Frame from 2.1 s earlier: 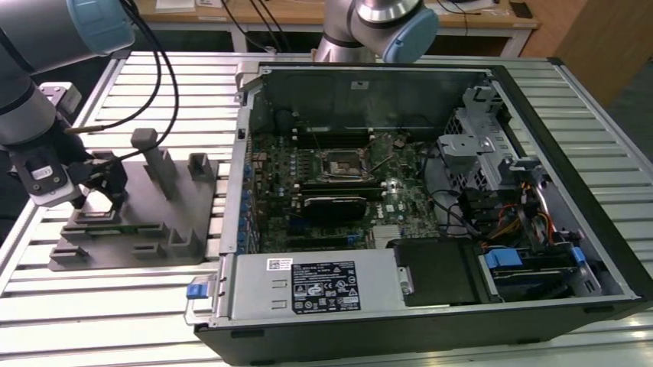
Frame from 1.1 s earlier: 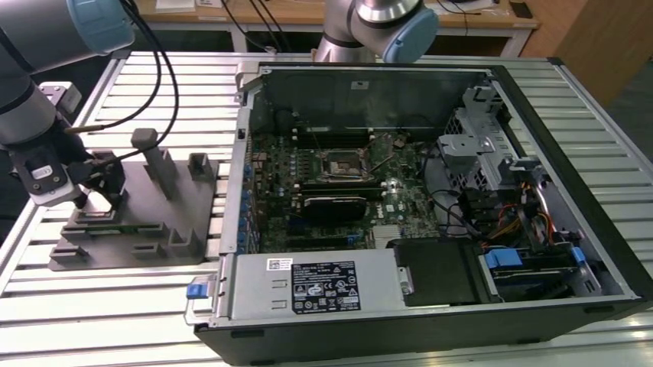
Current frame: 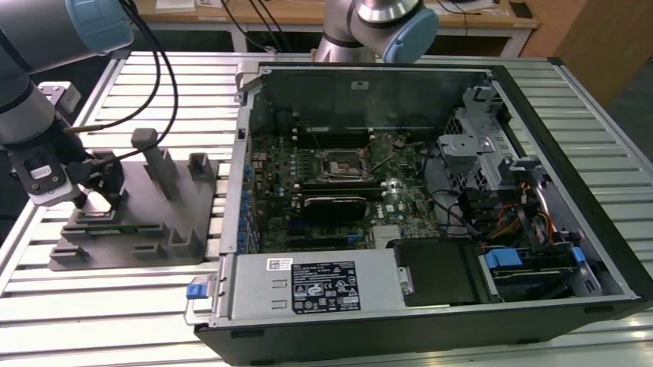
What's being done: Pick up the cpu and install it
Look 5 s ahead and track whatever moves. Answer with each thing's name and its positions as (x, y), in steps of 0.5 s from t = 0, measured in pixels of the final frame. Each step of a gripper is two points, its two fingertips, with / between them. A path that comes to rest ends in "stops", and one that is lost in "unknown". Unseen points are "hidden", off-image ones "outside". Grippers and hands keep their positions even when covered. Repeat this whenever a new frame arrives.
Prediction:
square silver CPU: (97, 204) (97, 203) (96, 202) (94, 200) (91, 196) (87, 191) (84, 187) (80, 183) (78, 180) (74, 175) (69, 170)
gripper: (126, 208)/(97, 209) (125, 208)/(98, 209) (124, 207)/(97, 208) (122, 205)/(95, 206) (120, 202)/(92, 203) (116, 198)/(88, 198) (113, 194)/(85, 195) (111, 191)/(82, 192) (109, 188)/(79, 189) (105, 184)/(76, 185) (102, 179)/(72, 180)

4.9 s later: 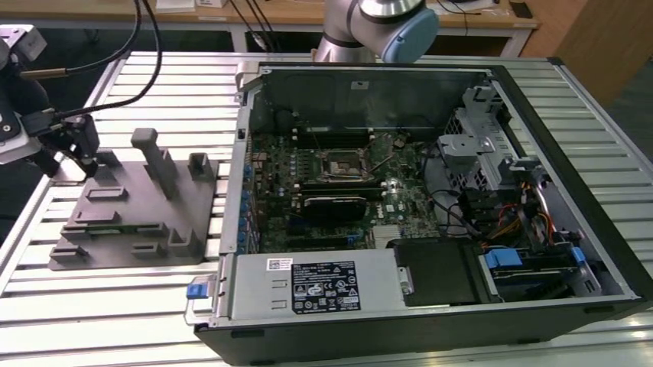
square silver CPU: (70, 171) (65, 167) (60, 161) (54, 155) (47, 148) (41, 141) (35, 134) (29, 127) (24, 121) (19, 114) (21, 113)
gripper: (103, 180)/(72, 181) (99, 175)/(68, 176) (94, 170)/(62, 170) (89, 163)/(57, 164) (84, 157)/(51, 157) (79, 150)/(45, 151) (74, 144)/(39, 145) (69, 137)/(34, 138) (64, 131)/(28, 131) (61, 126)/(24, 127) (61, 126)/(24, 127)

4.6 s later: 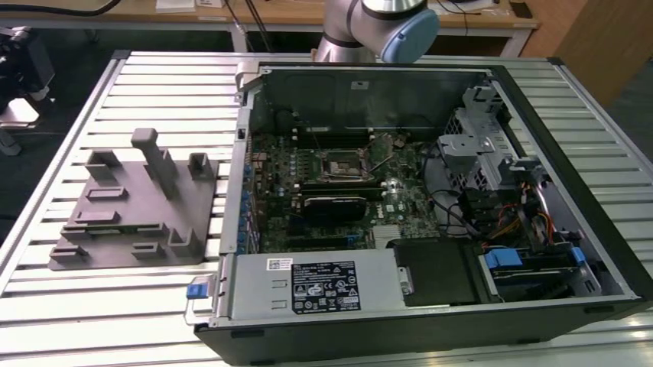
square silver CPU: (18, 113) (21, 113) (24, 113) (33, 113) (46, 113) (58, 112) (70, 112) (82, 112) (93, 112) (104, 112) (113, 112)
gripper: (61, 126)/(24, 127) (61, 126)/(24, 127) (66, 126)/(30, 127) (76, 126)/(39, 126) (87, 126)/(51, 126) (98, 125)/(62, 126) (109, 125)/(72, 126) (119, 125)/(83, 126) (129, 125)/(93, 125) (138, 125)/(103, 125) (147, 124)/(112, 125)

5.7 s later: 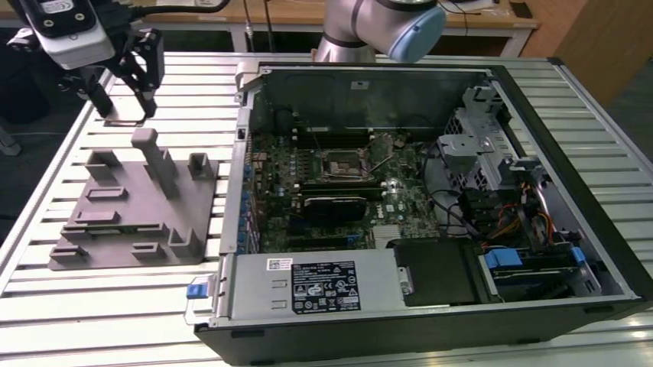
square silver CPU: (127, 112) (137, 112) (147, 111) (158, 111) (170, 111) (181, 111) (194, 111) (210, 111) (225, 110) (245, 110) (259, 110)
gripper: (160, 124)/(124, 125) (169, 124)/(133, 125) (178, 124)/(143, 125) (188, 124)/(153, 124) (199, 123)/(164, 124) (210, 123)/(176, 124) (223, 123)/(188, 124) (236, 123)/(202, 123) (252, 122)/(218, 123) (268, 122)/(234, 123) (283, 122)/(249, 123)

